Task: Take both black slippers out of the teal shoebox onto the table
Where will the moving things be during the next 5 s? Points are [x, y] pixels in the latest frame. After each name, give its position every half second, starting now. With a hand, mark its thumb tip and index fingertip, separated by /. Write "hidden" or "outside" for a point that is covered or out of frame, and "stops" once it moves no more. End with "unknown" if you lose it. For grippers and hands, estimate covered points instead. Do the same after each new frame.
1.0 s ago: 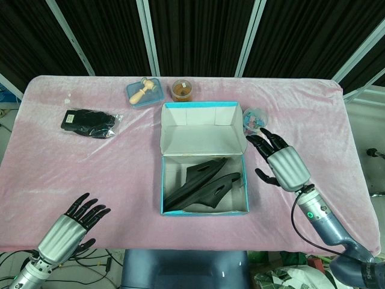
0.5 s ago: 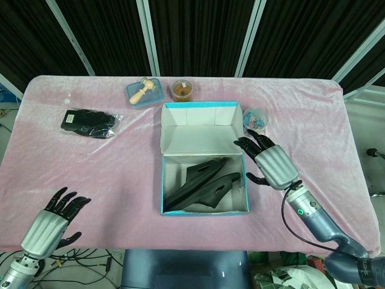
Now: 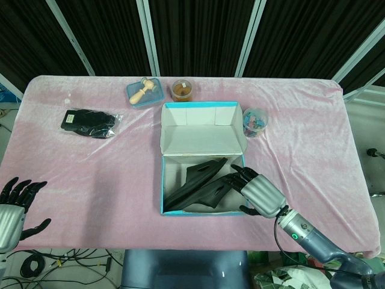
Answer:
black slipper: [206, 193] [206, 193] [206, 193] [206, 194] [205, 197] [204, 193] [209, 183] [245, 154] [284, 155] [299, 157] [294, 170]
left robot hand: [50, 220]/[47, 182] [48, 217]/[44, 178] [49, 216]/[46, 178] [50, 217]/[46, 178] [50, 216]/[47, 178] [51, 217]/[46, 178] [52, 217]/[49, 178] [60, 219]/[59, 181] [59, 220]/[57, 181] [59, 220]/[58, 182] [70, 216]/[70, 177]
right robot hand: [240, 207]/[223, 180] [237, 201]/[220, 176] [232, 200]/[216, 177] [231, 200]/[215, 178] [228, 201]/[214, 181] [225, 195]/[217, 176] [234, 185]/[229, 167] [268, 165]/[268, 146] [302, 167]/[304, 153] [315, 171]/[319, 157] [306, 182]/[305, 155]

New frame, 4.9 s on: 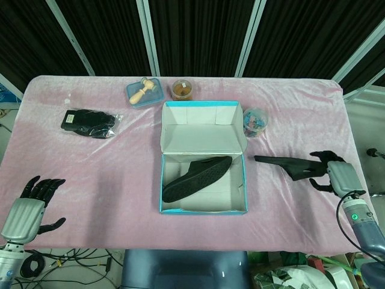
black slipper: [294, 166] [296, 185] [292, 172] stops
black slipper: [197, 179] [197, 179] [197, 179] [197, 179] [198, 179] [199, 181] [199, 177] [197, 167] [151, 157] [107, 156] [86, 162]
left robot hand: [65, 219]/[65, 180] [88, 207]/[89, 163] [133, 188]/[134, 144] [185, 197]/[194, 155] [189, 189]/[199, 152] [193, 190]/[201, 154] [192, 184]/[199, 157] [187, 175]/[197, 151] [139, 169]/[148, 141] [97, 169]/[104, 139] [90, 176]/[89, 143]
right robot hand: [310, 179]/[310, 154] [293, 194]/[288, 158] [286, 201]/[280, 169] [286, 205]/[279, 170] [287, 206]/[280, 170] [286, 206]/[280, 170] [285, 205]/[279, 170] [286, 204]/[280, 169] [285, 201]/[280, 167] [285, 199]/[281, 165] [292, 197]/[288, 162]

